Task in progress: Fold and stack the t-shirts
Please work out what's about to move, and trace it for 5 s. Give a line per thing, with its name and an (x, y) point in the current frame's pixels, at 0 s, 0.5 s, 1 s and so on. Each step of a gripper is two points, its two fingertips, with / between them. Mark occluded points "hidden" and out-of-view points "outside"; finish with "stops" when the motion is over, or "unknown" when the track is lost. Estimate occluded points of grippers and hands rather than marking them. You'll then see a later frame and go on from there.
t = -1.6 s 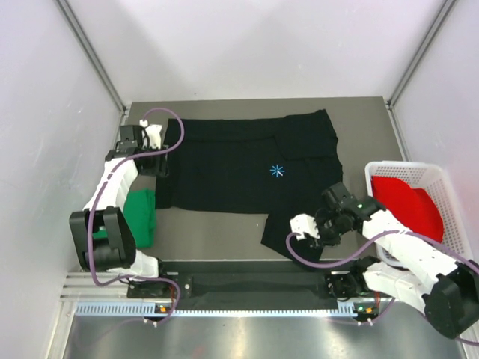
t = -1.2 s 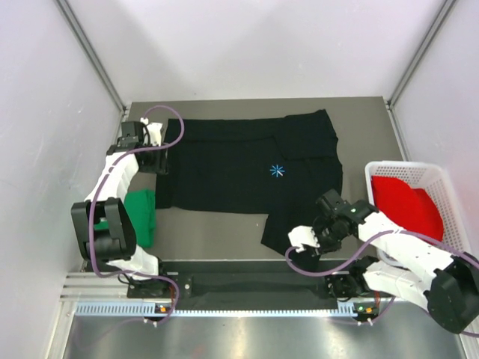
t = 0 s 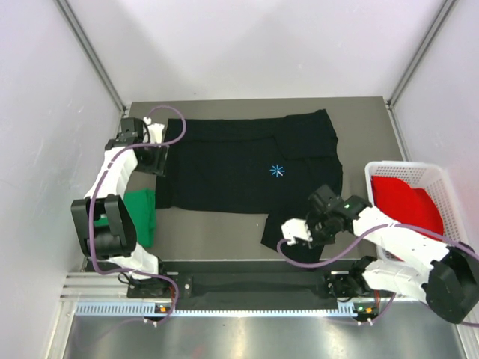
black t-shirt: (260, 173) (260, 173) (260, 173) (260, 173) (260, 173) (260, 173) (260, 173) (260, 173) (260, 172) (260, 167) (257, 153)
robot's left gripper: (150, 171)/(165, 174) (153, 186)/(165, 194) (157, 202)/(167, 209) (158, 201)/(163, 204) (161, 203)/(161, 203) (161, 203)/(161, 203) (161, 203)/(161, 203) (161, 203)/(161, 203) (161, 202)/(161, 202) (158, 185)/(158, 185) (157, 170)/(157, 170)
robot's right gripper: (314, 242)/(314, 242) (313, 238)/(312, 233) (310, 237)/(310, 232) (310, 240)/(310, 235) (314, 237)/(313, 232) (323, 246)/(319, 235) (325, 256)/(318, 244) (322, 254)/(316, 245) (316, 247)/(316, 247) (329, 202)/(329, 202) (331, 160)/(331, 160)

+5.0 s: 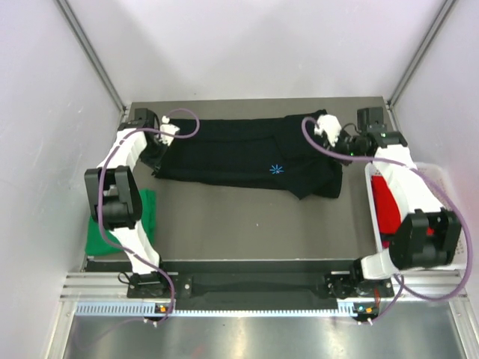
robot's left gripper: (157, 170)/(157, 170) (161, 147)/(161, 147) (166, 146)/(166, 146) (166, 143)/(166, 143) (153, 151)/(163, 155) (155, 156)/(165, 159) (159, 164)/(163, 166) (156, 167)/(166, 170) (157, 161)/(167, 164) (164, 164)/(164, 164) (163, 170)/(163, 170)
robot's right gripper: (330, 157)/(330, 157) (324, 130)/(324, 130) (320, 119)/(320, 119) (319, 118)/(319, 118) (315, 117)/(315, 117) (314, 117)/(314, 117) stops

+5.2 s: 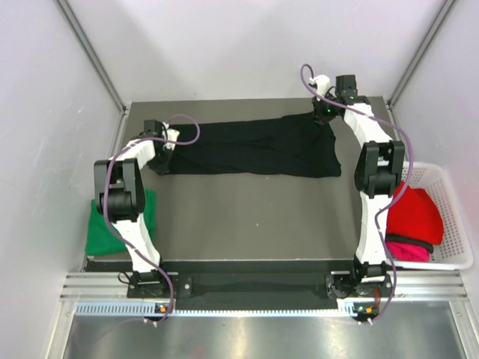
robot's left gripper: (163, 173)/(163, 173) (162, 174)/(162, 174) (153, 172)/(163, 176) (158, 177)/(168, 181) (160, 177)/(169, 181) (165, 179)/(165, 180) (165, 181)/(165, 181) (158, 182)/(164, 185) (160, 177)/(167, 180) (164, 179)/(164, 179) (162, 189)/(162, 189)
robot's right gripper: (312, 120)/(312, 120) (315, 110)/(322, 108) (338, 139)/(346, 136) (327, 161)/(335, 158) (326, 168)/(334, 165) (330, 169)/(338, 166) (336, 168)/(337, 168) (340, 167)/(341, 167) stops

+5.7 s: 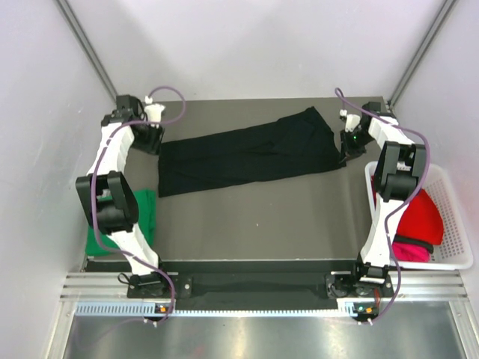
robot's left gripper: (150, 151)/(160, 154) (159, 157)/(168, 159) (160, 160)/(167, 162) (162, 162)/(163, 162) (161, 156)/(161, 156) (153, 151)/(160, 152) (166, 151)/(173, 153) (180, 177)/(187, 180) stops
robot's right gripper: (341, 162)/(342, 162) (341, 162)/(342, 162) (340, 162)/(342, 162) (340, 162)/(341, 162) (341, 162)/(341, 162) (341, 161)/(341, 161) (339, 149)/(344, 148) (307, 140)/(312, 137) (298, 149)/(304, 144) (298, 159)/(305, 153) (297, 158)/(302, 154)

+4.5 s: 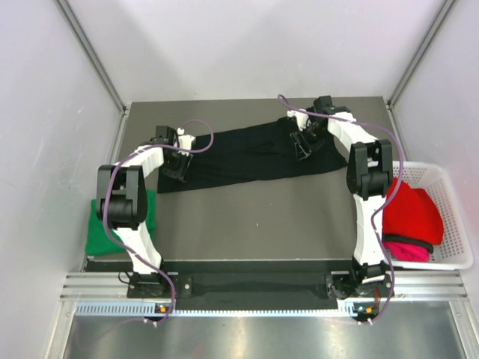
black t-shirt: (253, 153) (253, 153) (253, 153) (253, 153) (253, 153) (253, 153) (253, 153) (253, 153) (253, 153) (255, 157) (258, 166)
robot's left gripper: (179, 178)/(186, 180) (179, 178)/(186, 180) (180, 178)/(186, 180) (180, 178)/(186, 180) (180, 179)/(186, 181) (178, 184)/(186, 187) (169, 181)/(180, 189) (168, 185)/(177, 195) (166, 188)/(175, 197) (171, 194)/(171, 194) (189, 219)/(189, 219)
robot's right gripper: (298, 159)/(305, 153) (297, 158)/(302, 154) (298, 155)/(299, 155) (298, 136)/(299, 136) (274, 115)/(281, 106) (286, 123)/(297, 112) (311, 149)/(322, 141) (313, 155)/(324, 147) (313, 157)/(324, 149) (315, 160)/(327, 153) (316, 145)/(328, 140)

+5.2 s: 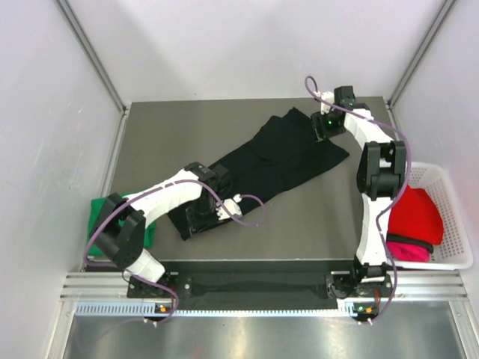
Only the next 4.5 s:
black t-shirt: (259, 171) (260, 172) (263, 176) (266, 187) (266, 191) (266, 191) (266, 191) (266, 190) (266, 190) (263, 187)
robot's left gripper: (193, 235)/(193, 235) (203, 240)/(203, 240) (215, 244)/(215, 244) (258, 263)/(258, 263) (288, 223)/(287, 238) (240, 142)/(250, 149) (229, 147)/(241, 149) (243, 139)/(251, 138) (254, 140)/(254, 140) (233, 134)/(233, 134)
robot's right gripper: (315, 140)/(327, 136) (315, 142)/(325, 139) (316, 135)/(316, 135) (296, 119)/(296, 119) (296, 100)/(309, 95) (320, 113)/(334, 107) (311, 158)/(323, 152) (312, 166)/(324, 160) (315, 168)/(327, 162) (315, 169)/(327, 164)

